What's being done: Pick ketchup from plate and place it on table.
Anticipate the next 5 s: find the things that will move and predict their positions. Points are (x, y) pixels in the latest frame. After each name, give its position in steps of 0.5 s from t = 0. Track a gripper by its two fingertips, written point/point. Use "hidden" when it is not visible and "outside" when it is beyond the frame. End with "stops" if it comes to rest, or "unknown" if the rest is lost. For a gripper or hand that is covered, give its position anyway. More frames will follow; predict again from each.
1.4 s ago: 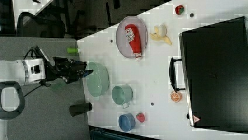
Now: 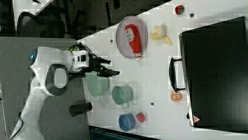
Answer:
red ketchup bottle: (133, 40) (133, 40) (133, 40) (133, 40) (131, 40) (126, 41) (122, 42) (111, 50) (108, 61) (134, 72) (149, 80)
black robot gripper: (120, 72)/(111, 62) (128, 61)/(118, 56) (134, 52)/(124, 50) (140, 44)/(129, 45) (138, 42)/(128, 43) (134, 44)/(123, 44) (129, 45)/(119, 45) (119, 53)/(109, 53) (117, 65)/(107, 65) (141, 77)/(130, 76) (152, 83)/(142, 80)

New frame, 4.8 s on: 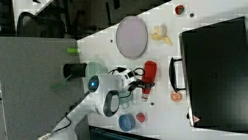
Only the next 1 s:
black robot gripper: (155, 84)/(145, 82) (149, 81)/(138, 77) (145, 78)/(133, 73)

